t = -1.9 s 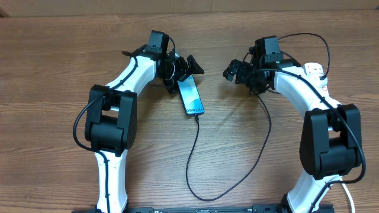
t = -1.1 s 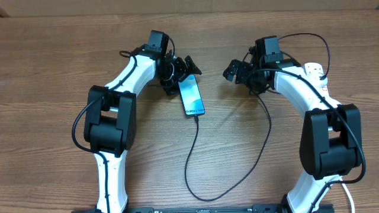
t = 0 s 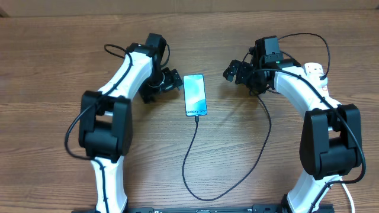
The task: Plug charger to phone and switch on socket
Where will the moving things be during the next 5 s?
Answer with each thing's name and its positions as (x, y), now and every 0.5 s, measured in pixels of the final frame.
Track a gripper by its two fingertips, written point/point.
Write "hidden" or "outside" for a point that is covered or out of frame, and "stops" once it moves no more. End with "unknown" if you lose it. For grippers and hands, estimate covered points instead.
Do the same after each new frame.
robot's left gripper: (153, 99)/(177, 87) (127, 75)/(157, 61) (121, 88)/(153, 75) stops
robot's right gripper: (226, 75)/(248, 84) (226, 75)/(248, 84) (226, 75)/(248, 84) (224, 76)/(246, 84) (238, 55)/(260, 66) (300, 44)/(318, 62) (337, 51)/(355, 72) (332, 58)/(353, 76) (322, 72)/(341, 89) (315, 74)/(334, 89) (310, 73)/(328, 87)

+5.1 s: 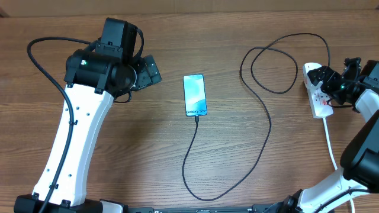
robot's right gripper: (309, 74)/(327, 87) (308, 74)/(326, 86) (308, 74)/(326, 85) (307, 74)/(325, 86) (307, 73)/(324, 85) (307, 74)/(324, 86) (307, 74)/(323, 86) (308, 75)/(324, 88) (306, 75)/(323, 87) (304, 74)/(321, 87) (304, 76)/(321, 91)

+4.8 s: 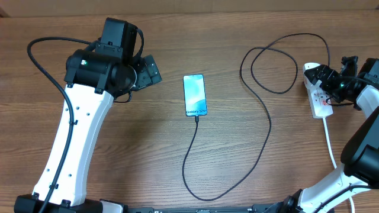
robot's left gripper: (121, 88)/(153, 75) (121, 88)/(153, 75) (121, 88)/(153, 75) (121, 88)/(153, 75) (121, 88)/(153, 75) (121, 88)/(153, 75) (121, 88)/(153, 75) (114, 86)/(147, 73) (105, 85)/(138, 71) (106, 100)/(135, 91) (104, 116)/(133, 113)
robot's right gripper: (305, 74)/(322, 87) (307, 78)/(325, 93) (322, 67)/(346, 81) (327, 66)/(352, 79) stops

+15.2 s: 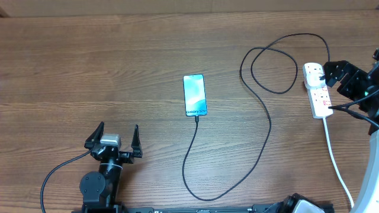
robot's right gripper: (326, 66)/(352, 79) (326, 66)/(352, 79) (326, 67)/(352, 80) (317, 63)/(349, 68) (289, 83)/(323, 78) (281, 96)/(314, 91) (276, 109)/(308, 104) (271, 116)/(302, 110) (269, 121)/(299, 116) stops

